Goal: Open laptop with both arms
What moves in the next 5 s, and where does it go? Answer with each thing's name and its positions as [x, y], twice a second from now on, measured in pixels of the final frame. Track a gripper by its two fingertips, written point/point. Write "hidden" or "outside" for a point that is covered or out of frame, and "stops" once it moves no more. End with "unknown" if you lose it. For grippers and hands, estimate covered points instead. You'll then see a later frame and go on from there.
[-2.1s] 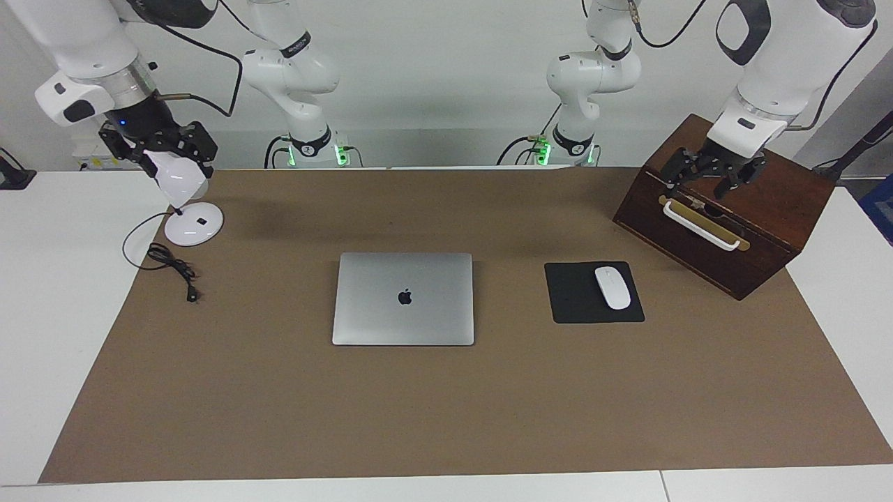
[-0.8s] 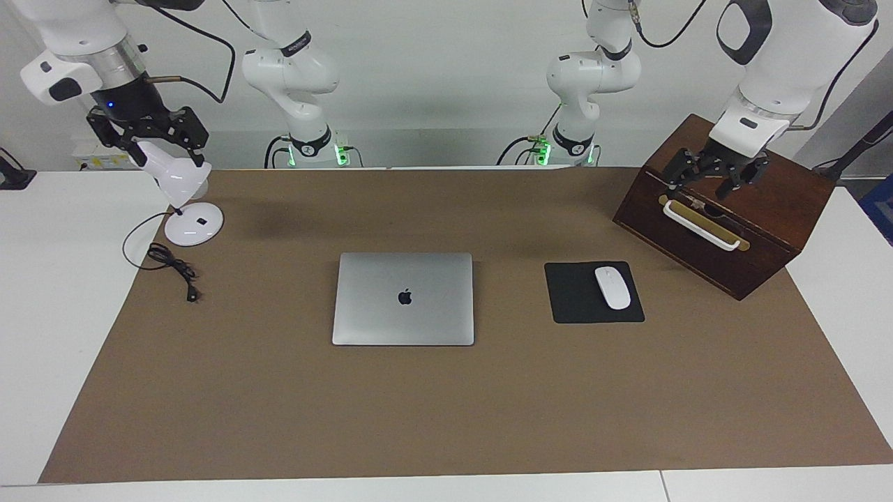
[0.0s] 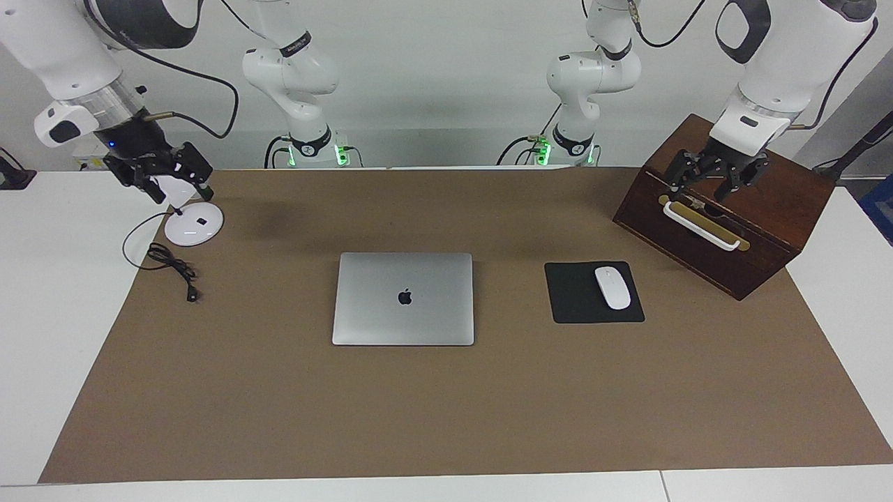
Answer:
robot's left gripper: [673, 197]/[718, 197] [703, 205]/[706, 205] [672, 232]/[672, 232] [601, 242]/[601, 242] [564, 235]/[564, 235] [527, 236]/[527, 237] [496, 244]/[496, 245] [481, 245]/[482, 245] [473, 255]/[473, 255] [467, 264]/[467, 265] [464, 270]/[464, 270]
robot's right gripper: [163, 200]/[208, 198] [240, 237]/[269, 243] [315, 243]/[336, 253] [352, 231]/[367, 240] [364, 231]/[369, 243] [368, 233]/[370, 246] [371, 237]/[373, 252] [371, 240]/[373, 254] [370, 245]/[373, 258] [365, 250]/[369, 263] [364, 254]/[367, 267]

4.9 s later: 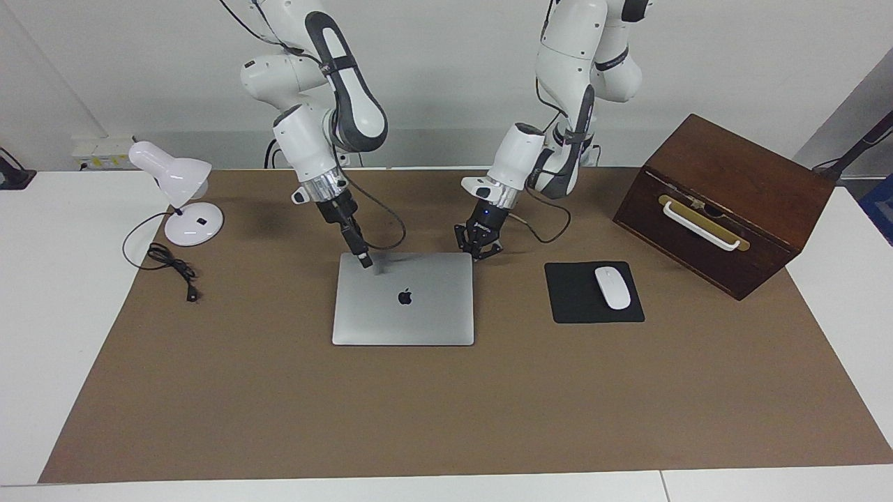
robot's left gripper: [464, 270]/[464, 270] [464, 270]/[464, 270] [464, 270]/[464, 270] [464, 270]/[464, 270] [464, 270]/[464, 270] [464, 270]/[464, 270] [464, 270]/[464, 270] [464, 271]/[465, 271] [469, 273]/[469, 273] [500, 258]/[500, 258] [550, 240]/[558, 242]
robot's right gripper: [365, 253]/[368, 266] [362, 256]/[366, 269] [362, 256]/[366, 269] [367, 262]/[370, 274] [378, 277]/[381, 287] [368, 297]/[370, 303] [361, 307]/[360, 314] [397, 287]/[394, 292] [370, 262]/[367, 244] [302, 283]/[334, 262] [257, 230]/[306, 222]

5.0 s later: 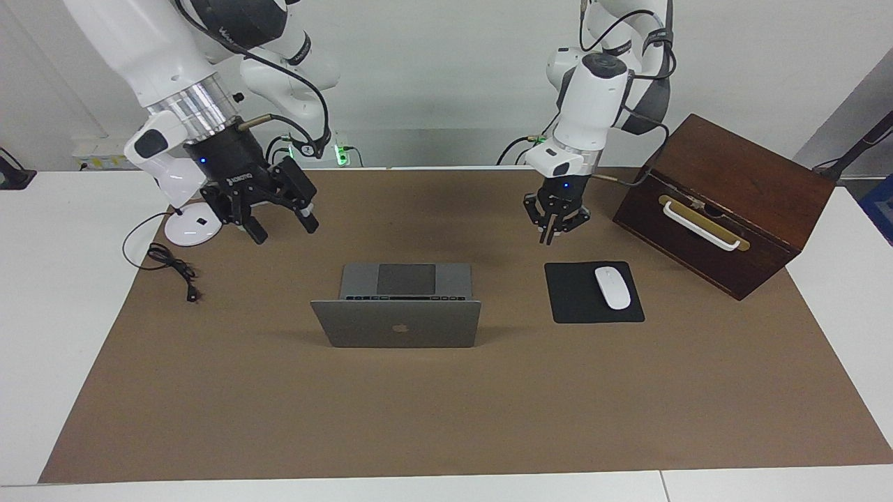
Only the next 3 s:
robot's left gripper: [546, 241]/[551, 243] [576, 225]/[618, 230] [643, 210]/[688, 209] [656, 191]/[702, 189] [667, 189]/[713, 187] stops
robot's right gripper: [262, 237]/[310, 227] [218, 193]/[266, 196] [195, 197]/[237, 206] [166, 198]/[211, 202] [161, 193]/[209, 196] stops

